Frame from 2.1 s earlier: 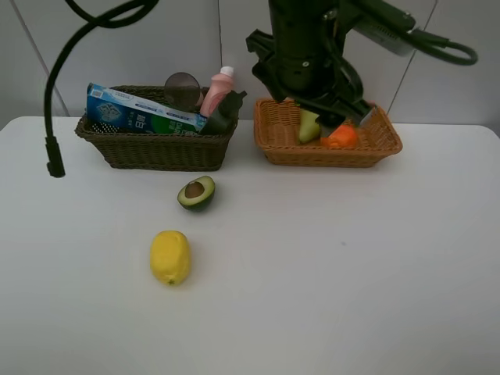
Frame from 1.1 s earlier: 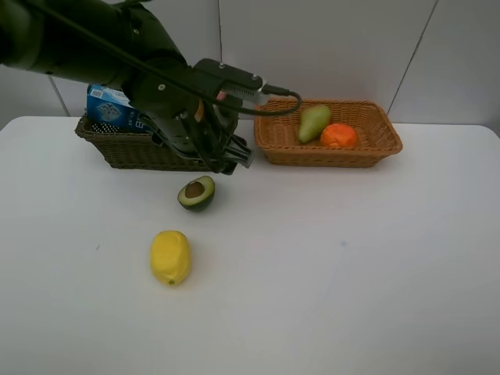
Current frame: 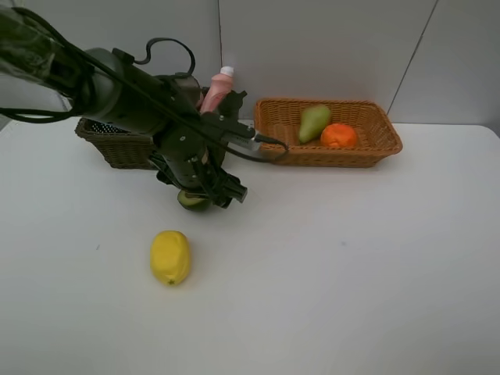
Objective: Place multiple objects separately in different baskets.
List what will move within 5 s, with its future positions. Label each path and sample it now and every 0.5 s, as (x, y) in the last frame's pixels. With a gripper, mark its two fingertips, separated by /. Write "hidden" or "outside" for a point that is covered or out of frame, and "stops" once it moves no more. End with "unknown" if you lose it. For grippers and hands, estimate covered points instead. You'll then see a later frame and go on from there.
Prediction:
avocado half: (197, 193) (198, 195) (202, 198) (204, 197) (207, 186) (229, 154) (271, 113) (281, 112) (285, 119) (287, 121) (287, 129)
robot gripper: (177, 184)/(221, 207) (180, 188)/(222, 209) (187, 193)/(216, 209) (189, 192)/(219, 208) (192, 181)/(223, 197) (214, 148)/(244, 163) (258, 107)/(286, 121) (269, 108)/(296, 122) (273, 117)/(299, 131) (275, 119)/(301, 134) (271, 118)/(304, 137)

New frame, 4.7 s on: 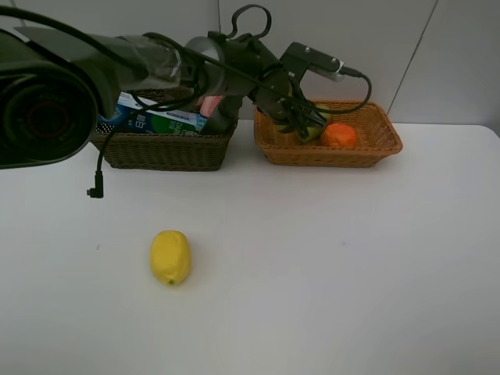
avocado half: (287, 122) (288, 133) stops
robot gripper: (275, 119)/(302, 134) (269, 117)/(305, 138) (260, 122)/(301, 145) (244, 137)/(288, 154) (225, 151)/(273, 172) (192, 170)/(247, 193) (154, 207)/(213, 222) (147, 233)/(207, 237) (144, 252)/(203, 250) (144, 260)/(202, 257) (144, 266)/(201, 263)

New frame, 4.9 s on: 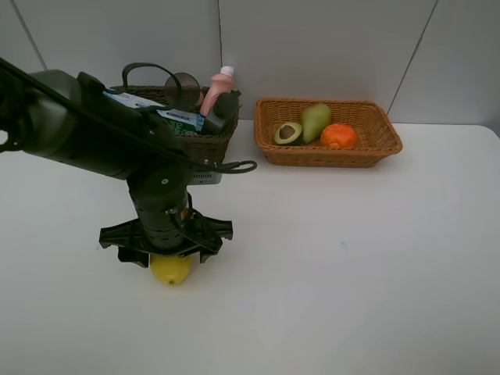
yellow lemon: (170, 257) (170, 257) (173, 257) (172, 260) (171, 261) (182, 242) (219, 191) (260, 140) (296, 96) (302, 93) (299, 98)
robot gripper: (144, 266)/(202, 262) (146, 267)/(199, 263) (152, 267)/(195, 263) (150, 270)/(193, 265) (149, 271)/(192, 266) (161, 249)/(204, 249) (198, 194)/(241, 199) (242, 141)/(278, 148) (280, 96)/(311, 103) (287, 94)/(317, 101) (284, 98)/(314, 106)

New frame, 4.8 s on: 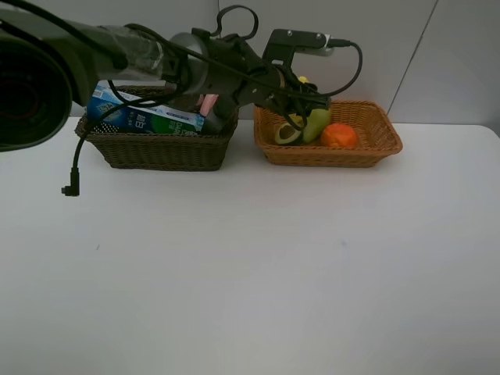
avocado half: (288, 134) (288, 134) (283, 134) (278, 133) stops
yellow lemon: (299, 98) (299, 99) (303, 118) (307, 137) stops
robot gripper: (284, 98)/(314, 105) (283, 99)/(314, 108) (275, 106)/(310, 118) (267, 112)/(305, 127) (263, 77)/(313, 96) (257, 51)/(312, 77) (194, 39)/(254, 73) (109, 61)/(171, 90) outside outside outside

